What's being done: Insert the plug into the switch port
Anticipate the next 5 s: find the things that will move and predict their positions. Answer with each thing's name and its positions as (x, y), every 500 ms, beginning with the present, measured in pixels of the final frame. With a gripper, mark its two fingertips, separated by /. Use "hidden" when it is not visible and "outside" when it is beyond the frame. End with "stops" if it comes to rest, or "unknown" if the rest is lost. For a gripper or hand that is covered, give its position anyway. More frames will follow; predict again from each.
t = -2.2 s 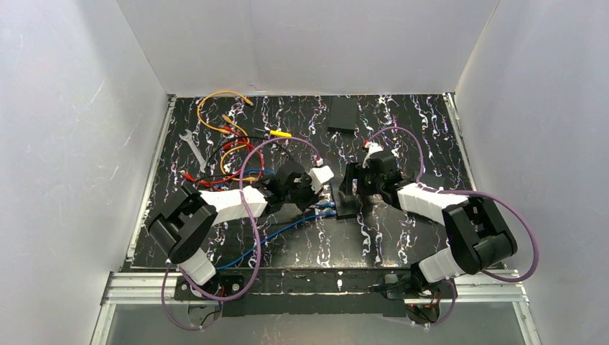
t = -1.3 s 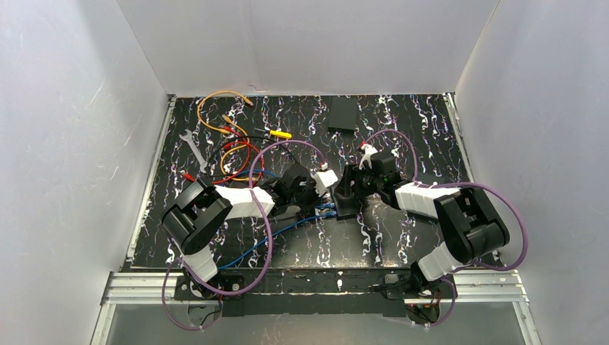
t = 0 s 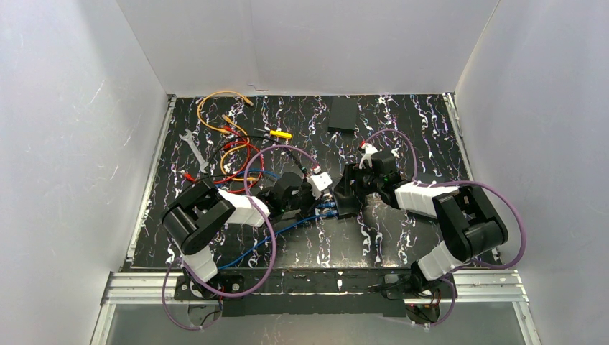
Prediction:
left gripper: (324, 203)/(324, 198) (324, 203)/(324, 198) (325, 202)/(325, 196) (327, 200)/(326, 195) (329, 197)/(327, 193) (332, 202)/(330, 197) (313, 197)/(324, 196) (273, 173)/(293, 176) (251, 151)/(269, 154) (248, 138)/(263, 140) (245, 132)/(255, 134)

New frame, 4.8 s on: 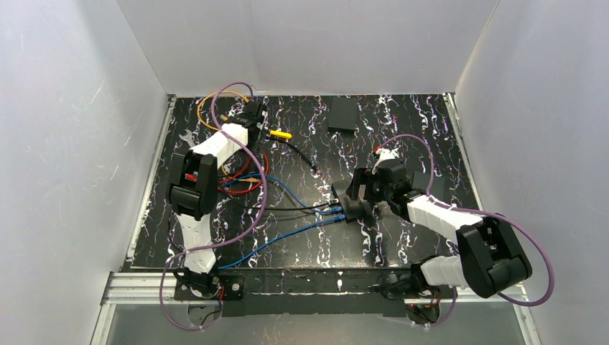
short orange-yellow cable: (238, 150) (239, 150) (224, 132) (227, 136) (261, 152) (274, 191) (290, 218) (297, 218) stops
black cable: (255, 179) (255, 178) (262, 167) stops
left gripper: (246, 131)/(259, 132) (243, 134)/(251, 135) (199, 133)/(205, 133) (210, 140)/(215, 140) (244, 153)/(250, 154) (261, 189)/(265, 186) (284, 217)/(286, 212) (291, 217)/(294, 212) stops
right gripper: (349, 194)/(368, 206) (349, 194)/(368, 206) (349, 194)/(368, 206) (348, 195)/(367, 207) (347, 195)/(366, 207) (346, 195)/(366, 206) (344, 193)/(362, 204) (337, 193)/(349, 202) (324, 194)/(334, 200) (324, 198)/(333, 202) (325, 199)/(331, 201)

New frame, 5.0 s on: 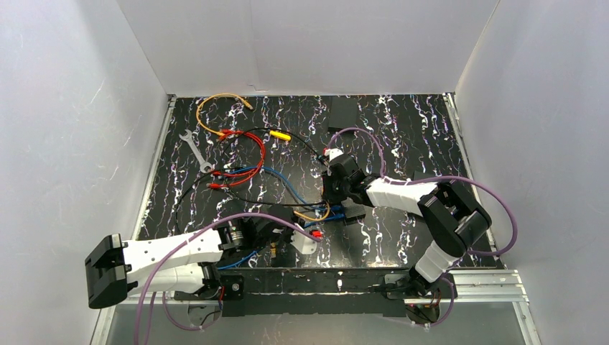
short orange-yellow cable: (299, 222) (303, 215) (307, 208) (313, 211) (316, 213) (315, 215) (315, 219) (311, 221) (287, 231) (268, 237) (269, 239)
left gripper: (289, 221)/(293, 216) (298, 211)/(295, 199) (306, 201)/(297, 182) (317, 193)/(317, 166) (329, 185)/(327, 158) (329, 175)/(329, 164) (328, 175)/(330, 169) (324, 177)/(326, 172) (308, 194)/(314, 192) (299, 204)/(305, 201) (303, 208)/(308, 205)
right gripper: (325, 199)/(331, 201) (323, 183)/(328, 187) (321, 166)/(325, 174) (330, 170)/(334, 177) (335, 174)/(338, 180) (331, 174)/(335, 179) (329, 175)/(333, 181) (327, 175)/(333, 185) (323, 172)/(333, 190) (324, 179)/(318, 196) (321, 189)/(317, 201)

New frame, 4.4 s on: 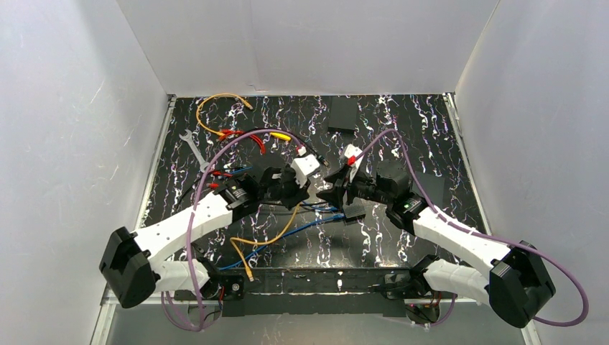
short orange-yellow cable: (267, 236) (268, 238) (269, 240) (271, 242) (271, 232) (272, 231) (268, 226) (266, 223) (274, 221) (278, 218) (279, 205)
left gripper: (299, 203)/(304, 200) (302, 207)/(308, 204) (306, 212)/(311, 208) (309, 219)/(314, 209) (313, 213)/(310, 196) (313, 204)/(314, 198) (307, 197)/(311, 194) (306, 195)/(312, 192) (314, 195)/(320, 193) (321, 194)/(327, 191) (324, 193)/(329, 189)
right gripper: (324, 178)/(318, 195) (321, 187)/(317, 200) (318, 196)/(316, 205) (314, 205)/(315, 210) (317, 197)/(318, 201) (318, 194)/(320, 200) (327, 182)/(338, 192) (342, 175)/(359, 184) (345, 181)/(362, 191) (349, 183)/(365, 193) (350, 184)/(365, 194)

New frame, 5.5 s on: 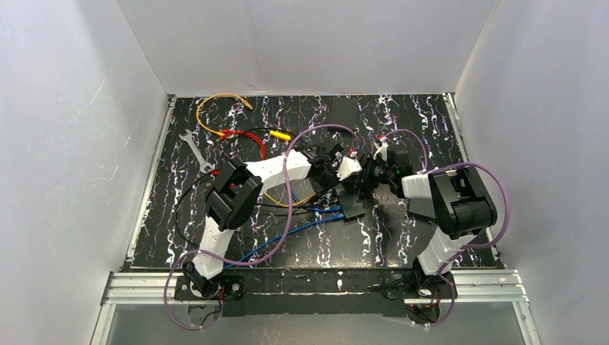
small black network switch: (349, 201) (348, 200) (348, 199) (348, 199) (347, 198) (345, 197) (344, 196) (346, 196) (347, 196) (347, 196) (358, 188)
short orange-yellow cable: (279, 200) (279, 200) (280, 201) (280, 201) (281, 201) (281, 202) (281, 202) (281, 203) (282, 203) (282, 203) (293, 194)
left gripper: (326, 192)/(331, 188) (325, 192)/(330, 188) (325, 191)/(330, 187) (325, 191)/(329, 187) (324, 191)/(329, 187) (323, 192)/(328, 188) (321, 192)/(326, 188) (319, 194)/(324, 189) (300, 194)/(310, 192) (268, 194)/(286, 198) (228, 212)/(250, 216)
right gripper: (350, 184)/(365, 194) (350, 184)/(365, 194) (350, 183)/(365, 194) (350, 182)/(365, 193) (350, 182)/(364, 193) (348, 182)/(361, 192) (347, 181)/(361, 192) (352, 182)/(366, 194) (348, 183)/(364, 194) (336, 185)/(356, 193) (343, 180)/(364, 184)

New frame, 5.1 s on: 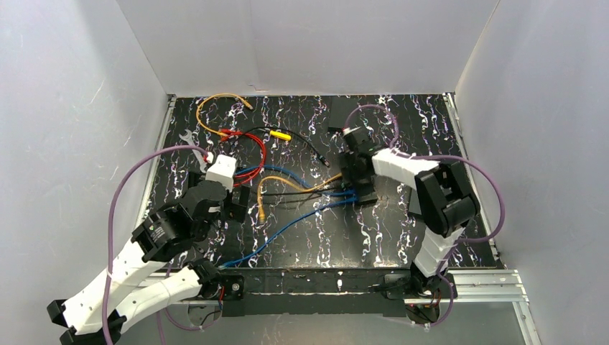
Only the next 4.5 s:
small black network switch: (361, 186) (420, 129) stops
short orange-yellow cable: (296, 192) (369, 144) stops
black cable: (276, 164) (328, 143) stops
blue cable: (285, 230) (380, 177) (384, 178) (388, 179) (388, 179) (388, 179) (388, 179) (381, 177) (372, 172) (371, 170)
blue cable: (294, 179) (363, 143) stops
pair of red cables: (238, 159) (287, 161) stops
yellow-handled screwdriver: (275, 133) (287, 126) stops
large flat dark grey box: (427, 196) (427, 196) (427, 196) (427, 196) (427, 196) (427, 196) (422, 195) (398, 191) (377, 197) (373, 199)
left gripper: (217, 217)/(240, 221) (208, 210)/(233, 212) (209, 210)/(234, 212) (209, 210)/(234, 212) (209, 210)/(234, 212) (209, 210)/(234, 212) (209, 210)/(234, 212) (210, 210)/(235, 212) (213, 208)/(237, 209) (215, 207)/(239, 209)
right gripper: (345, 178)/(367, 181) (406, 124)/(427, 124) (408, 145)/(425, 148) (409, 166)/(424, 173) (385, 172)/(402, 180) (386, 174)/(403, 182) (426, 168)/(440, 181) (396, 166)/(412, 181) (366, 173)/(385, 183) (374, 193)/(392, 202)

